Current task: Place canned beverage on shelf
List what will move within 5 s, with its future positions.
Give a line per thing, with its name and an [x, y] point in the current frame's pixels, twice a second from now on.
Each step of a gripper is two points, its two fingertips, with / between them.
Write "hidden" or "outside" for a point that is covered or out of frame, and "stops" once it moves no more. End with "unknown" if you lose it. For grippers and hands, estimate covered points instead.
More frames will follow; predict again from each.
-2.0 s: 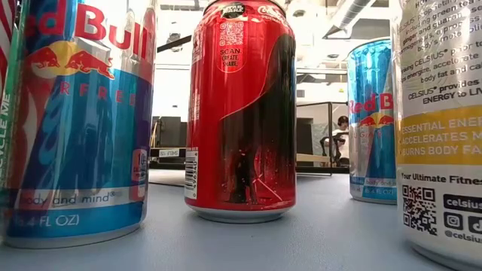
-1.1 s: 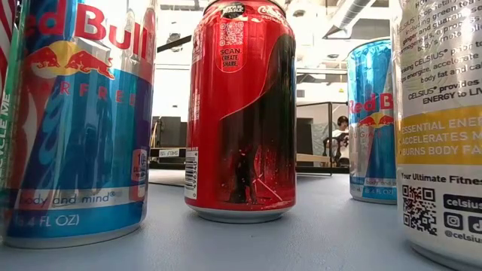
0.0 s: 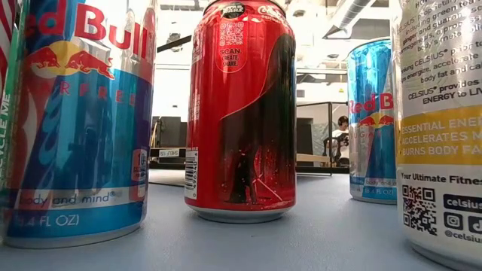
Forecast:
blue and silver Red Bull can: [378, 120] [378, 120] [378, 120] [378, 120] [378, 120] [378, 120] [378, 120] [378, 120] [364, 109] [350, 97] [314, 73]
robot's left gripper: [106, 67]/[99, 44] [105, 71]/[101, 46] [108, 68]/[107, 43] outside outside outside outside outside outside stops
robot's right gripper: [378, 73]/[378, 73] [377, 44]/[377, 44] [377, 43]/[377, 43] [394, 4]/[394, 4] outside outside outside/[358, 26] [408, 6]/[353, 66] [385, 56]/[348, 87] [371, 59]/[348, 78] [302, 35]/[290, 45]

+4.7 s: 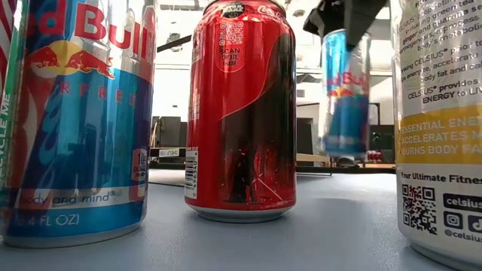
robot's left gripper: outside outside outside [105, 5]/outside stops
robot's right gripper: [345, 45]/[328, 61] [288, 51]/[277, 54] [272, 82]/[262, 80] [274, 97]/[264, 97] [280, 104]/[271, 106] [279, 106]/[269, 107] [266, 95]/[265, 97] [264, 95]/[278, 96] [263, 97]/[282, 99] [260, 102]/[279, 105] [262, 102]/[274, 104]

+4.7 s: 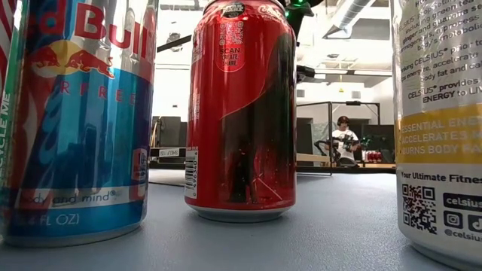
robot's right gripper: [260, 102]/[277, 104] [262, 102]/[274, 104] [265, 105]/[269, 105] [270, 107]/[269, 107] [273, 108]/[270, 109] [271, 109]/[267, 108] [275, 110]/[272, 108] [264, 99]/[271, 100] [258, 95]/[272, 97] [254, 94]/[274, 98] [250, 104]/[271, 107]

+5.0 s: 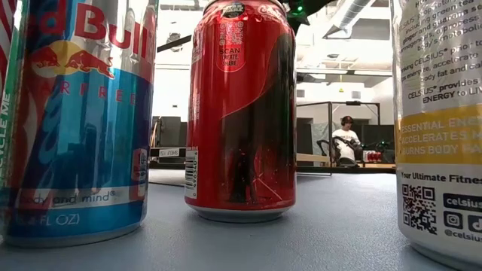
robot's right gripper: [250, 104]/[271, 107] [253, 112]/[272, 113] [261, 114]/[270, 115] [263, 114]/[279, 116] [253, 110]/[271, 114] [255, 111]/[271, 114] [261, 113]/[269, 114] [258, 113]/[271, 114] [255, 112]/[269, 113] [255, 111]/[266, 113] [247, 107]/[257, 110]

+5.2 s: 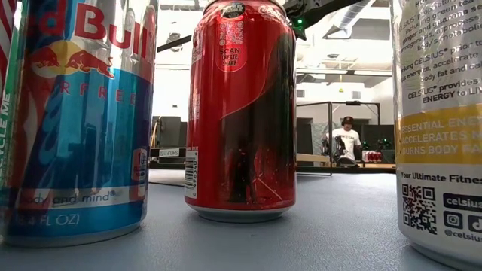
robot's left gripper: [106, 7]/outside [106, 10]/outside [105, 16]/outside [105, 17]/outside [105, 20]/outside [105, 21]/outside [104, 23]/[106, 2] [104, 23]/[105, 2] [105, 19]/outside [105, 17]/outside [104, 22]/[104, 0]
robot's right gripper: [243, 103]/[254, 106] [258, 62]/[262, 63] [256, 97]/[256, 97] [256, 100]/[256, 100] [250, 89]/[250, 89] [257, 113]/[257, 113] [262, 115]/[262, 115] [270, 66]/[270, 66] outside outside outside

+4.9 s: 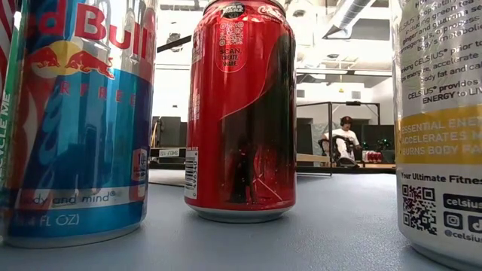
blue and silver Red Bull can: hidden hidden hidden hidden hidden hidden hidden hidden hidden [380, 59] [328, 83]
robot's right gripper: outside outside outside outside outside outside outside outside outside [409, 31]/[386, 40] [330, 67]/[313, 62]

